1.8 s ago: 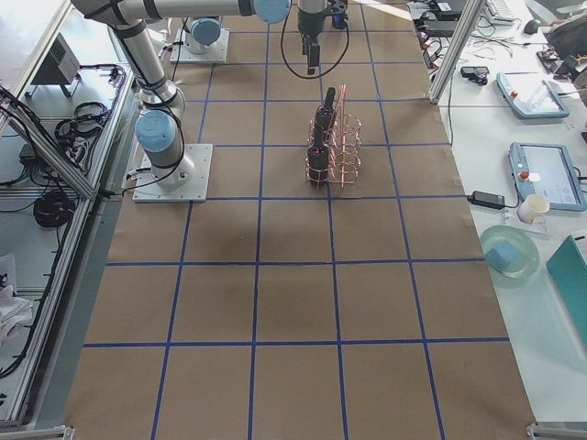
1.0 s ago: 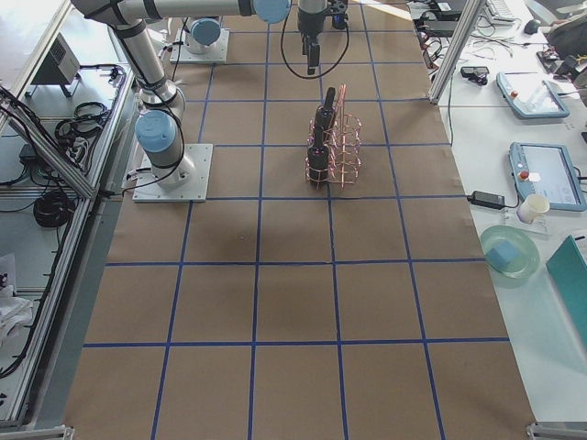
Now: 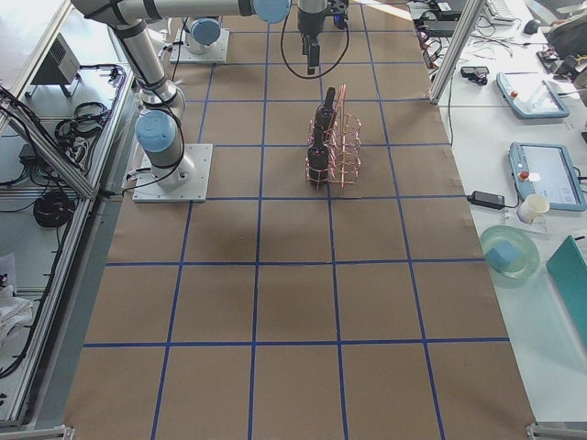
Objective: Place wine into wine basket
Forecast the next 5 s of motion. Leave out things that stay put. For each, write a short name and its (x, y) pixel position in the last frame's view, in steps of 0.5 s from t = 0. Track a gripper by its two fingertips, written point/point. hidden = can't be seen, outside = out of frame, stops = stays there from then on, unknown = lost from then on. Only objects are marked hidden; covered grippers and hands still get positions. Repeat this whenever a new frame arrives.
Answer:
dark wine bottle: hidden hidden hidden hidden (335, 20) (333, 22) (331, 26) (324, 29) (308, 32) (294, 35) (288, 40)
robot's left gripper: outside outside outside outside outside outside outside outside outside (294, 1)/(296, 5) (289, 9)/(291, 13)

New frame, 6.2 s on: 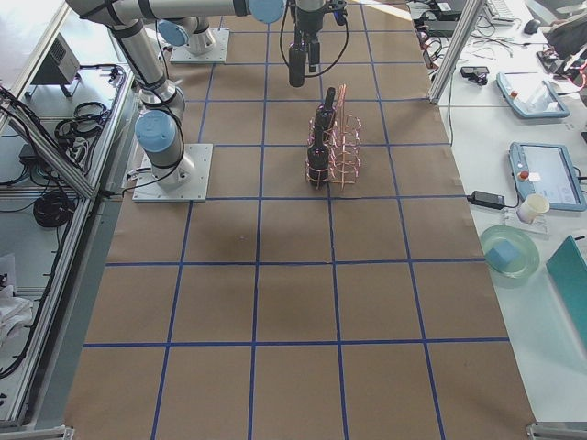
robot's right gripper: (307, 54)/(312, 73) (306, 55)/(311, 74) (306, 55)/(311, 74) (302, 55)/(307, 75) (300, 55)/(304, 74) (302, 55)/(306, 74) (304, 54)/(308, 73) (305, 54)/(309, 73) (304, 54)/(309, 73) (302, 52)/(307, 71) (294, 42)/(299, 58)

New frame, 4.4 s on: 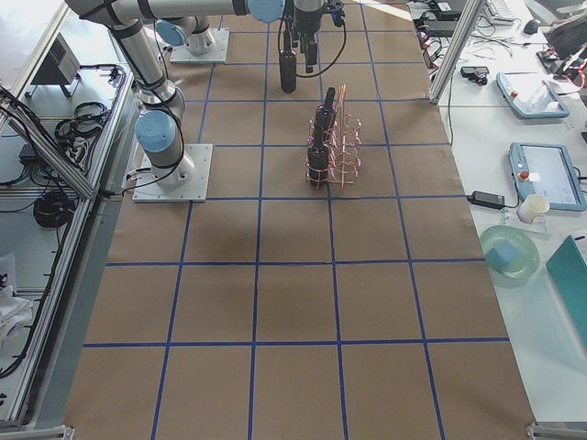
robot's left gripper: (287, 32)/(294, 46) (288, 31)/(294, 45) (291, 17)/(297, 31) (291, 1)/(296, 15) outside/(297, 7) outside outside outside stops
robot's right gripper: (303, 53)/(308, 72) (295, 43)/(300, 59) (293, 40)/(296, 56) (291, 41)/(295, 58) (289, 43)/(292, 59) (285, 40)/(288, 55) (286, 34)/(286, 49) (283, 31)/(282, 46) stops

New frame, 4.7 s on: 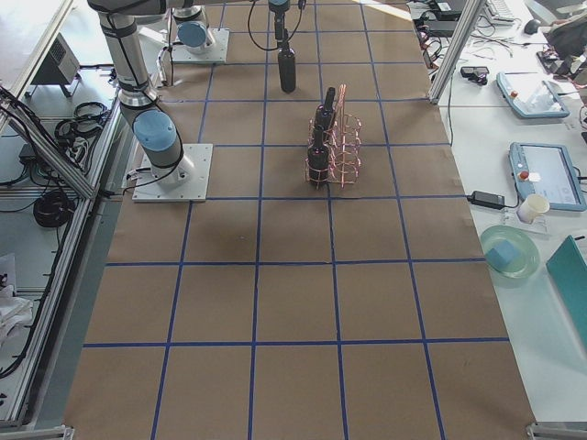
dark wine bottle: (287, 64) (287, 65) (287, 65) (288, 65) (288, 65) (288, 66) (288, 67) (286, 65) (282, 62) (275, 68) (273, 73)
robot's right gripper: (281, 32)/(279, 46) (280, 33)/(278, 45) (279, 29)/(277, 41) (283, 25)/(281, 39) (290, 30)/(288, 43) (288, 36)/(287, 47) (286, 40)/(285, 47) (286, 39)/(285, 44) (282, 35)/(281, 40) (271, 40)/(271, 45) (273, 44)/(274, 49)

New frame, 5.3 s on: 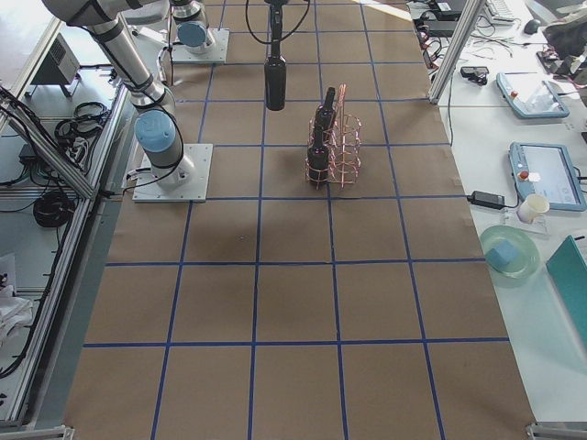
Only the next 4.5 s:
dark wine bottle: (275, 76) (290, 84) (304, 93) (315, 100) (323, 106) (324, 112) (324, 118) (325, 124) (324, 132) (324, 139)
robot's right gripper: (275, 47)/(276, 52) (282, 57)/(283, 63) (302, 62)/(302, 68) (313, 73)/(314, 79) (324, 80)/(324, 87) (329, 89)/(330, 96) (328, 92)/(329, 98) (326, 96)/(328, 103) (325, 105)/(327, 111) (323, 120)/(324, 126)

